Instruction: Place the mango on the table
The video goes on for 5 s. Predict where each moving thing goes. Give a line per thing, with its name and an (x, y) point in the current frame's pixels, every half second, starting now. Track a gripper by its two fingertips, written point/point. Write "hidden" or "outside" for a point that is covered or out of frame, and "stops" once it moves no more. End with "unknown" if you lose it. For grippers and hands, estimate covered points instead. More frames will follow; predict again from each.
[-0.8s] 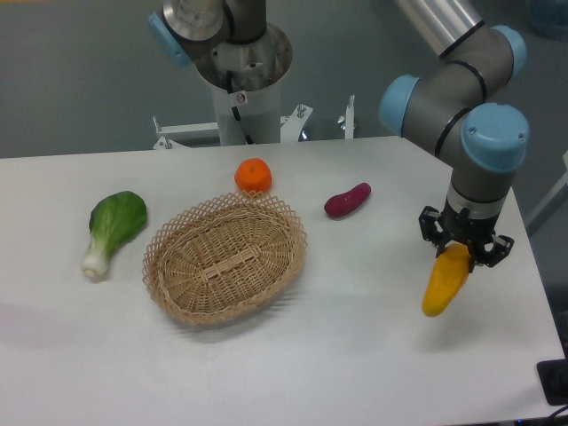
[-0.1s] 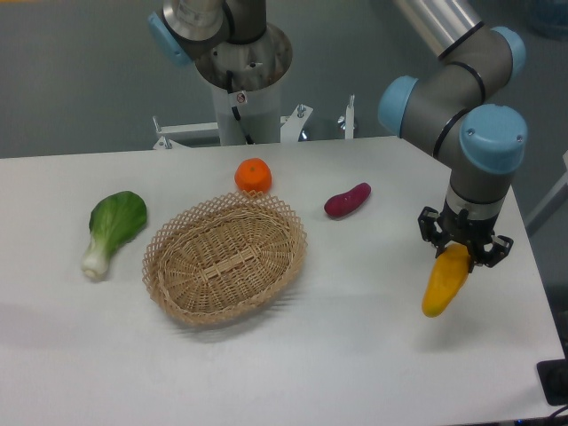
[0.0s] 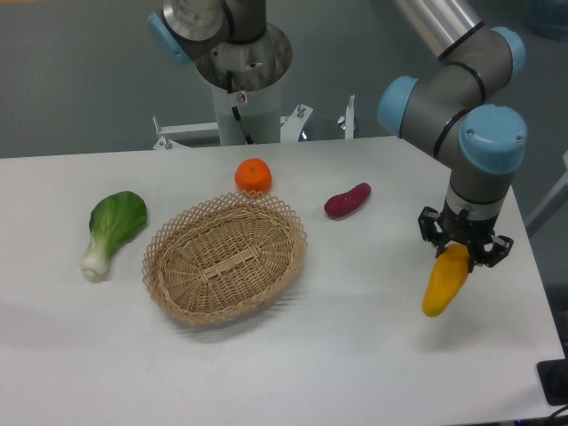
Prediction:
yellow mango: (446, 280) (443, 280) (414, 297) (374, 314) (322, 334) (286, 351) (271, 357) (272, 359) (275, 361) stops
gripper: (460, 263)/(448, 258) (456, 264)/(445, 259) (436, 278)/(424, 273) (390, 296)/(380, 291) (337, 315)/(327, 308) (304, 335)/(294, 326) (295, 346)/(274, 327) (298, 349)/(263, 316) (333, 347)/(294, 315) (419, 328)/(372, 300) (472, 301)/(424, 273)

